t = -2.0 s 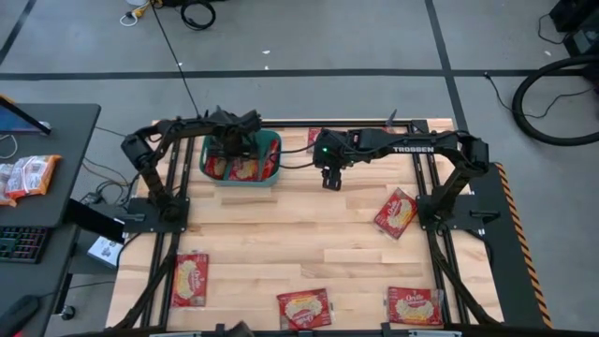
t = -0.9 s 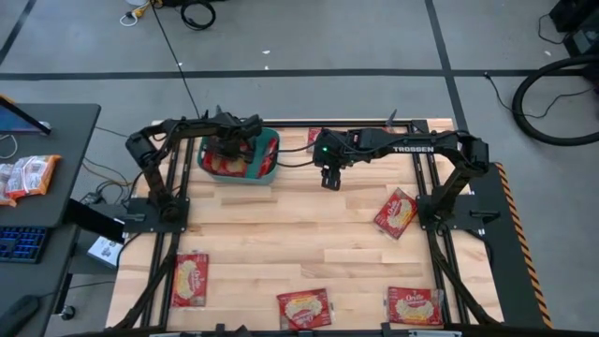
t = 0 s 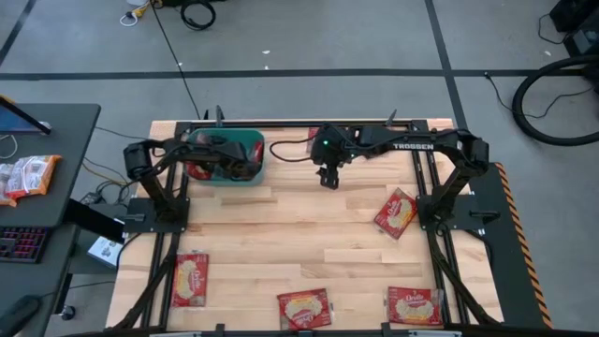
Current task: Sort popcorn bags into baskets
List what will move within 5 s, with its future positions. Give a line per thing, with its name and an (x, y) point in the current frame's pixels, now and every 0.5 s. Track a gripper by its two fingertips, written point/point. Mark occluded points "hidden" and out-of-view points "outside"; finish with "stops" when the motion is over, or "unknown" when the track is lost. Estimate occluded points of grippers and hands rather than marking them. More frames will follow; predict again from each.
teal basket: (226, 157) (218, 158) (218, 157) (218, 158) (232, 162) (232, 165) (218, 169) (215, 171) stops
red popcorn bag: (198, 158) (196, 165) (196, 165) (196, 166) (210, 170) (209, 174) (193, 179) (190, 180) (189, 184) stops
red popcorn bag: hidden hidden hidden (219, 165) (232, 168) (230, 172) (213, 177) (211, 179) (206, 182) stops
red popcorn bag: (255, 159) (247, 156) (246, 154) (246, 156) (259, 160) (258, 164) (244, 169) (240, 170) stops
robot's left gripper: (194, 153)/(195, 153) (192, 158)/(193, 159) (192, 158)/(194, 161) (199, 152)/(206, 157) (244, 156)/(248, 161) (254, 168)/(255, 171) (223, 177)/(223, 177) (221, 169)/(221, 169) (223, 175)/(223, 175) (197, 188)/(197, 188) (197, 190)/(199, 191)
robot's right gripper: (316, 175)/(317, 163) (312, 187)/(312, 174) (315, 193)/(316, 180) (316, 193)/(318, 180) (318, 194)/(320, 181) (319, 194)/(322, 182) (318, 190)/(321, 178) (320, 190)/(323, 178) (318, 185)/(322, 173) stops

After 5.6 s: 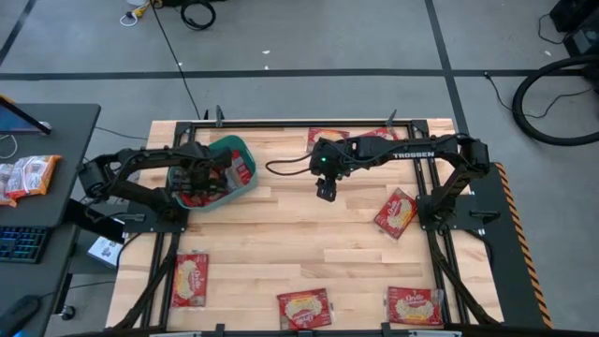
red popcorn bag: (188, 186) (192, 186) (195, 184) (203, 183) (208, 183) (207, 184) (206, 184) (210, 184) (215, 183) stops
red popcorn bag: (205, 183) (219, 181) (214, 181) (208, 183) hidden hidden hidden hidden hidden hidden hidden
robot's left gripper: (195, 195)/(208, 196) (209, 191)/(217, 189) (205, 186)/(206, 186) (184, 175)/(185, 176) (197, 177)/(199, 177) (189, 188)/(196, 188) (230, 165)/(239, 163) (232, 174)/(240, 172) (239, 170)/(239, 170) (234, 151)/(234, 151) (232, 169)/(241, 166)

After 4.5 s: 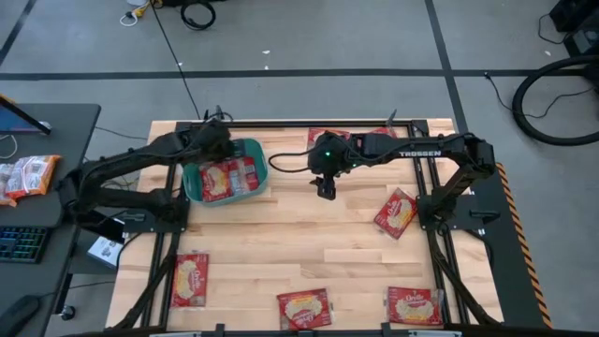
red popcorn bag: (242, 175) (242, 175) (243, 175) (241, 173) (246, 165) (261, 147) (268, 147) (275, 148) (279, 145) (282, 142) (284, 141)
robot's left gripper: (234, 151)/(234, 151) (232, 169)/(241, 166) (239, 180)/(250, 178) (241, 183)/(241, 183) (235, 158)/(236, 158) (260, 144)/(260, 144) (270, 146)/(270, 146) (276, 148)/(276, 148) (268, 134)/(266, 139) (265, 155)/(267, 163) (269, 141)/(272, 150)
robot's right gripper: (310, 184)/(311, 171) (311, 185)/(312, 172) (313, 186)/(314, 173) (316, 169)/(319, 156) (318, 158)/(322, 144) (298, 158)/(298, 139) (282, 170)/(274, 149) (281, 180)/(269, 171) (278, 175)/(277, 174) (284, 167)/(284, 165) (283, 164)/(283, 163)

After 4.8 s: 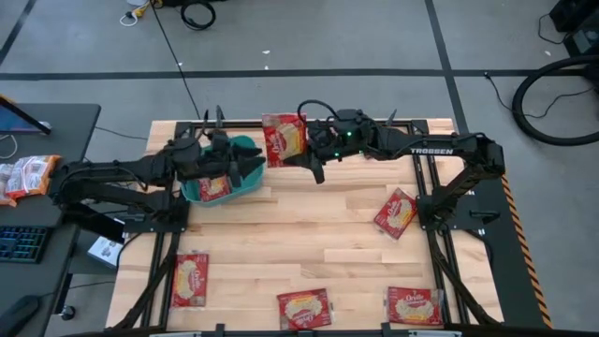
teal basket: (221, 171) (221, 171) (221, 171) (221, 171) (220, 167) (228, 162) (247, 164) (247, 165) (243, 168) (236, 172) (230, 175)
red popcorn bag: (212, 182) (212, 182) (212, 182) (213, 181) (213, 178) (221, 172) (237, 174) (236, 174) (231, 176) (224, 180) (218, 183)
red popcorn bag: (285, 140) (279, 143) (250, 151) (209, 176) (220, 164) (244, 160) (261, 168) (262, 168) (259, 171) (252, 175) (247, 179)
robot's left gripper: (263, 150)/(267, 158) (281, 139)/(285, 146) (243, 156)/(245, 157) (199, 171)/(201, 170) (220, 161)/(222, 160) (247, 158)/(249, 157) (256, 171)/(259, 170) (241, 172)/(252, 171) (257, 171)/(266, 171) (236, 176)/(243, 181) (225, 166)/(233, 170)
robot's right gripper: (283, 161)/(283, 160) (283, 165)/(283, 163) (297, 167)/(299, 160) (298, 167)/(300, 159) (298, 169)/(300, 162) (300, 176)/(302, 169) (301, 179)/(303, 172) (301, 178)/(303, 171) (300, 176)/(303, 169) (311, 158)/(316, 150) (313, 154)/(315, 145)

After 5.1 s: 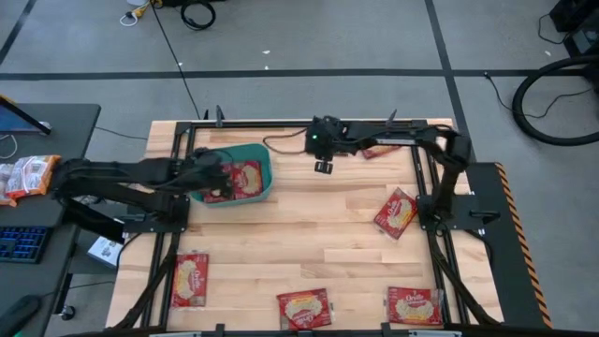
red popcorn bag: (328, 140) (328, 140) (328, 143) (315, 161) (296, 183) (294, 180) (292, 180) (267, 178) (252, 180) (253, 182) (254, 174)
robot's left gripper: (224, 167)/(232, 173) (220, 179)/(226, 185) (214, 179)/(219, 187) (179, 164)/(188, 169) (177, 173)/(184, 181) (178, 167)/(185, 174) (177, 165)/(184, 173) (177, 171)/(183, 180) (179, 174)/(183, 183) stops
robot's right gripper: (316, 152)/(317, 144) (326, 155)/(326, 147) (330, 154)/(330, 152) (307, 153)/(307, 153) (281, 184)/(281, 182) (311, 195)/(303, 186) (303, 195)/(300, 191) (285, 220)/(285, 219) (242, 177)/(242, 177) (254, 178)/(254, 178) (248, 159)/(255, 161)

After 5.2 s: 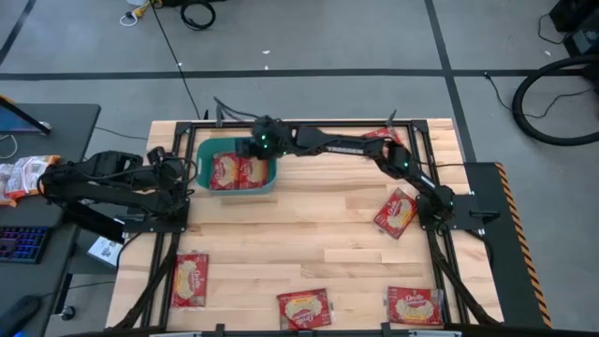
red popcorn bag: (379, 142) (379, 142) (379, 142) (370, 156) (359, 174) (347, 192) (353, 192) (315, 177) (267, 161) (256, 160) (259, 164)
robot's left gripper: (186, 173)/(189, 183) (189, 178)/(192, 188) (191, 178)/(195, 187) (196, 175)/(200, 183) (196, 174)/(200, 183) (204, 171)/(207, 181) (178, 159)/(184, 167) (178, 164)/(185, 172) (178, 160)/(186, 168) (186, 159)/(193, 166) (191, 160)/(198, 167)
robot's right gripper: (237, 149)/(246, 150) (315, 135)/(329, 131) (352, 131)/(365, 128) (360, 152)/(372, 150) (353, 200)/(360, 189) (324, 190)/(337, 189) (337, 190)/(346, 189) (323, 191)/(323, 191) (255, 135)/(255, 135) (263, 155)/(264, 155) (253, 158)/(253, 158)

